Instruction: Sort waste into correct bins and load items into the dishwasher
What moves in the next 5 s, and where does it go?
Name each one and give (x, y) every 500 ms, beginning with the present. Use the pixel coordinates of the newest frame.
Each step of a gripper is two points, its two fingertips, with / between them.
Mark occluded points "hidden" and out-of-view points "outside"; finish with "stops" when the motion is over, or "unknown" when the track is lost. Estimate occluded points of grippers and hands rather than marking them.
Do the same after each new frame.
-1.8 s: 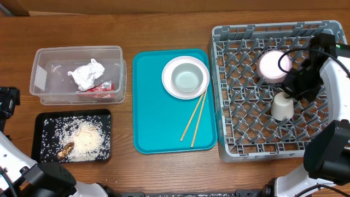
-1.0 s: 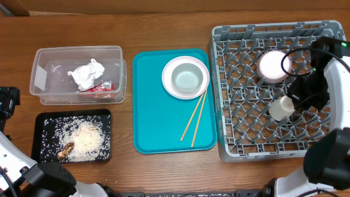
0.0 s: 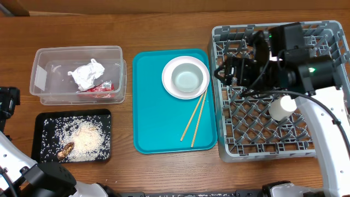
robot's right gripper: (214, 74)/(239, 78) (209, 71)/(234, 74) (206, 65)/(229, 67) (203, 66)/(225, 69) (190, 74)/(214, 73) (179, 70)/(204, 68) (166, 84)/(191, 81) (164, 68)/(187, 64) (160, 78)/(182, 76) (170, 94)/(192, 95) (180, 104)/(198, 108)

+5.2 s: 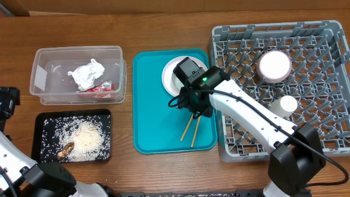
wooden chopstick: (200, 115) (200, 115) (200, 115) (200, 115) (200, 115) (200, 115) (200, 115) (200, 115) (206, 101) (212, 88) (241, 68)
robot's right gripper: (183, 105)/(202, 111) (179, 102)/(205, 111) (183, 108)/(208, 118) (181, 105)/(205, 116) (187, 110)/(200, 116) (187, 110)/(197, 115) (187, 114)/(196, 119) (190, 115)/(193, 117) (197, 121)/(197, 121) (201, 98)/(201, 98) (240, 74)/(240, 74)

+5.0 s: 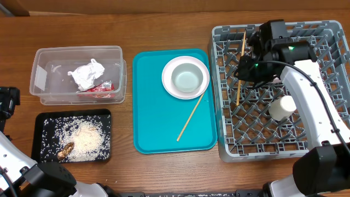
wooden chopstick: (241, 68) (232, 77) hidden hidden hidden hidden hidden hidden hidden hidden hidden
wooden chopstick: (192, 114) (192, 114) (192, 114) (192, 114) (192, 114) (192, 114) (192, 114) (194, 116) (196, 99) (218, 70) (231, 58)
robot's right gripper: (240, 74)/(240, 74) (233, 73)/(244, 73) (218, 80)/(237, 83) (187, 101)/(210, 107) (180, 106)/(200, 116) (179, 112)/(198, 122) (183, 117)/(195, 123) (191, 122)/(191, 123) (190, 108)/(190, 108) (219, 78)/(219, 78) (234, 65)/(236, 65)

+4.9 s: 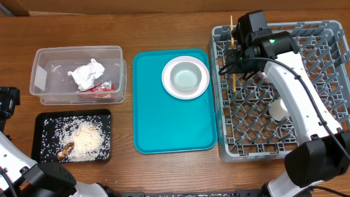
wooden chopstick: (233, 54) (225, 78) (221, 88) stops
pale grey bowl: (186, 76) (186, 76) (186, 76) (186, 76) (186, 76) (186, 76) (186, 78) (195, 78) (242, 64) (292, 52) (313, 51)
robot's right gripper: (234, 65)/(234, 65) (221, 67)/(241, 66) (205, 68)/(230, 70) (185, 61)/(208, 62) (168, 75)/(192, 73) (165, 81)/(184, 78) (172, 83)/(179, 82) (171, 83)/(171, 83) (203, 50)/(203, 50) (289, 36)/(289, 36) (314, 46)/(314, 46)

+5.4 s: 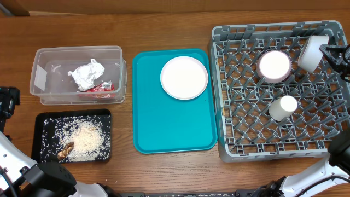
pale grey bowl: (313, 53) (306, 62) (309, 67) (313, 74) (314, 81) (314, 81) (314, 81) (312, 84) stops
robot's right gripper: (320, 47)/(320, 47) (313, 54)/(313, 54) (312, 62)/(312, 63) (333, 78)/(333, 80) outside (328, 49)/(330, 51) (320, 68)/(321, 68) (321, 85)/(322, 85) (308, 52)/(310, 54) (283, 45)/(283, 45) (279, 51)/(280, 51)

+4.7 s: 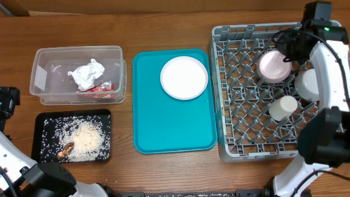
robot's right gripper: (282, 51)/(282, 51) (283, 52)/(283, 52) (286, 62)/(286, 62) (280, 63)/(280, 63) (279, 59)/(279, 59) (293, 44)/(293, 44) (246, 41)/(252, 44) (166, 62)/(191, 58) (176, 66)/(201, 72) (172, 74)/(193, 85) (183, 81)/(202, 96)

